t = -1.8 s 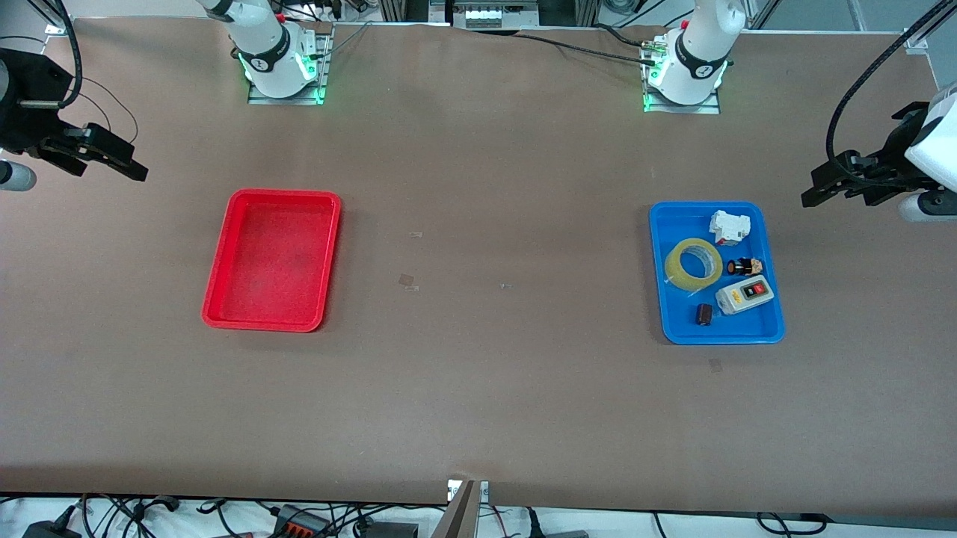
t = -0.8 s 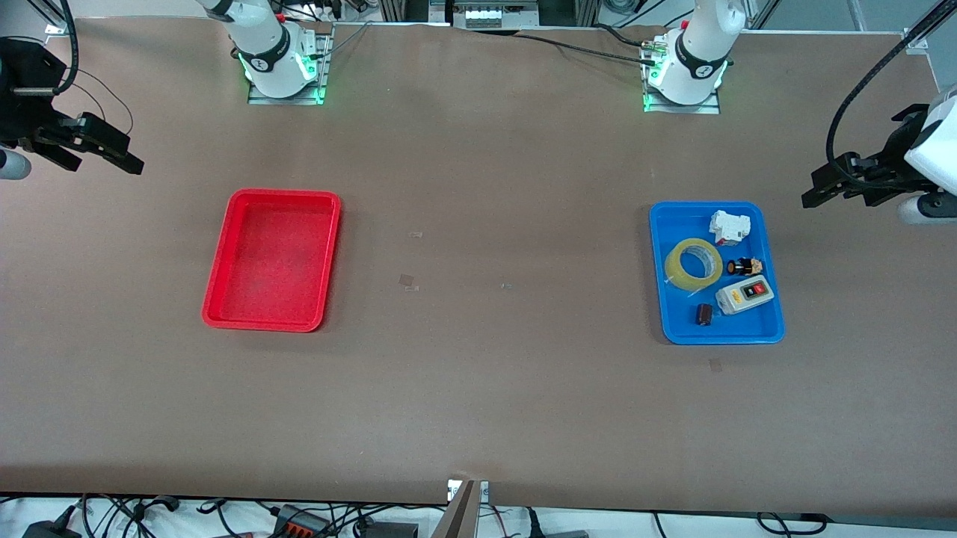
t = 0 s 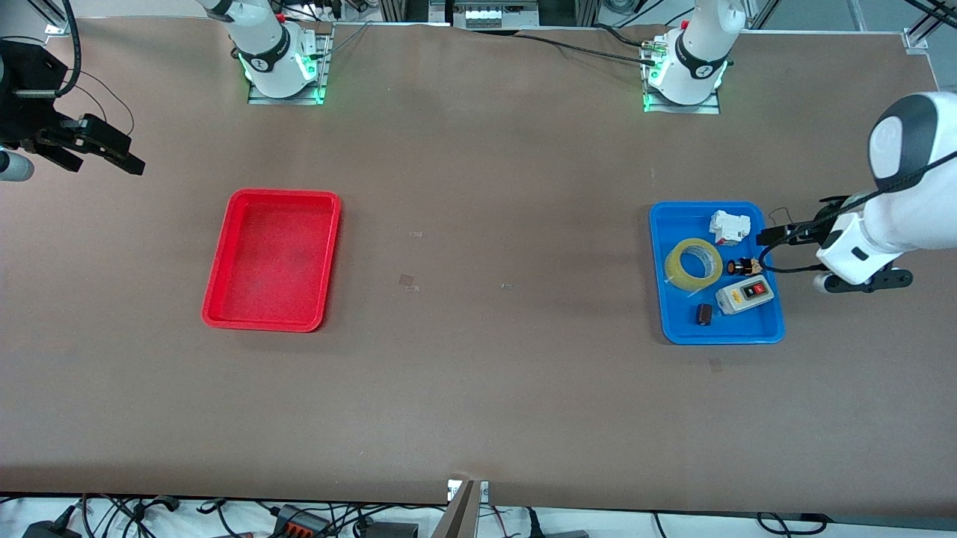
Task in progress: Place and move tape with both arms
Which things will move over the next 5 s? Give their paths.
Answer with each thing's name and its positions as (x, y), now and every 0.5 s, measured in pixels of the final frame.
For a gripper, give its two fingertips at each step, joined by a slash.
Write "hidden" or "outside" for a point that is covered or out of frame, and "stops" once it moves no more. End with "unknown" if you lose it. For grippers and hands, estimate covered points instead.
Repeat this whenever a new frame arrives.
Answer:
yellow tape roll: (694, 265) (694, 265) (694, 265) (694, 265) (694, 265) (694, 265) (694, 266) (693, 266) (664, 261) (585, 256) (507, 251)
robot's left gripper: (763, 240)/(811, 235) (737, 253)/(780, 249) (721, 255)/(761, 256) (711, 262)/(750, 264) (700, 262)/(738, 265) (697, 265)/(732, 268) (705, 267)/(716, 268) (720, 264)/(729, 265) (677, 260)/(688, 260) (578, 253)/(588, 251) (497, 244)/(506, 241)

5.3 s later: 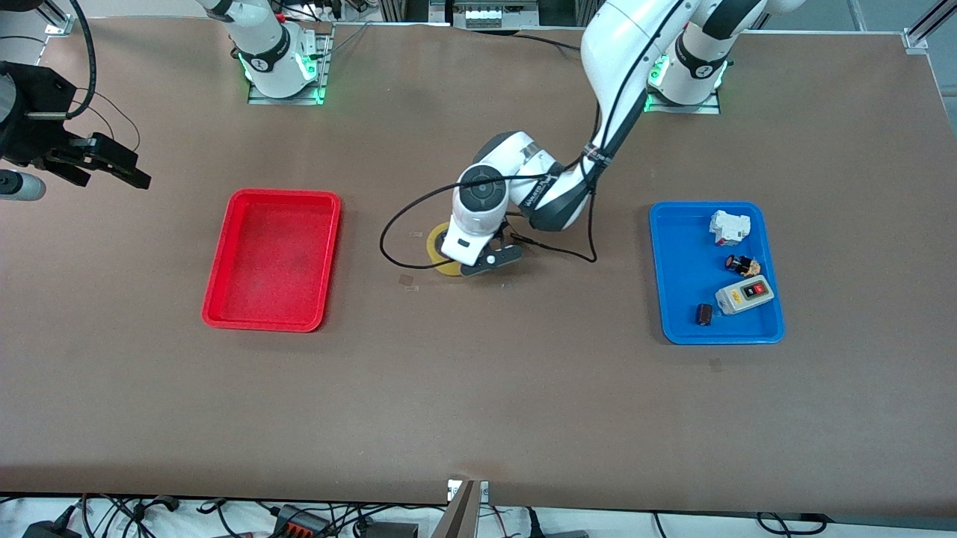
yellow tape roll: (455, 248) (443, 259) (443, 259) (443, 259) (443, 259) (443, 259) (443, 259) (443, 259) (438, 259) (373, 250) (308, 242)
robot's left gripper: (466, 240)/(475, 237) (444, 254)/(471, 244) (463, 282)/(501, 264) (532, 278)/(576, 260) (625, 273)/(675, 256) (724, 247)/(780, 234) (792, 184)/(853, 181) stops
robot's right gripper: (81, 176)/(138, 180) (93, 182)/(150, 184) (170, 204)/(226, 204) (300, 239)/(349, 239) (366, 241)/(409, 240) (388, 253)/(427, 251) (402, 255)/(440, 254) (413, 260)/(443, 259) (425, 262)/(433, 261) (369, 255)/(377, 255) (278, 242)/(286, 242)

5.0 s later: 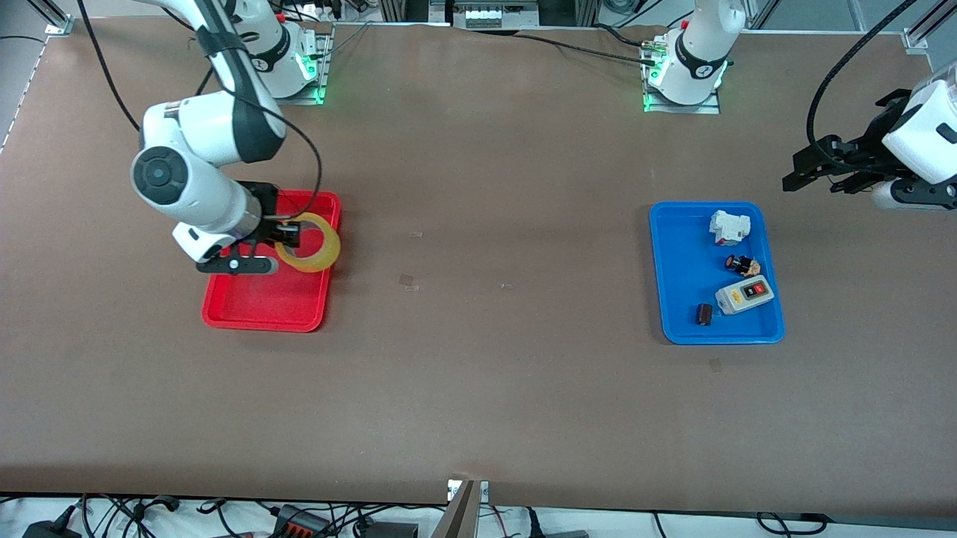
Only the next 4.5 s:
yellow tape roll: (308, 242) (283, 243) (276, 249) stops
robot's left gripper: (793, 182)/(853, 185) (820, 180)/(884, 190) (805, 197)/(868, 208) (790, 204)/(851, 216) (800, 194)/(864, 204) stops
robot's right gripper: (278, 242)/(287, 243) (258, 246)/(266, 245) (252, 253)/(260, 252) (228, 260)/(265, 256) (178, 263)/(222, 262) (82, 218)/(136, 223) (37, 149)/(98, 154) (38, 143)/(99, 149) (45, 145)/(106, 151) (60, 144)/(122, 147)

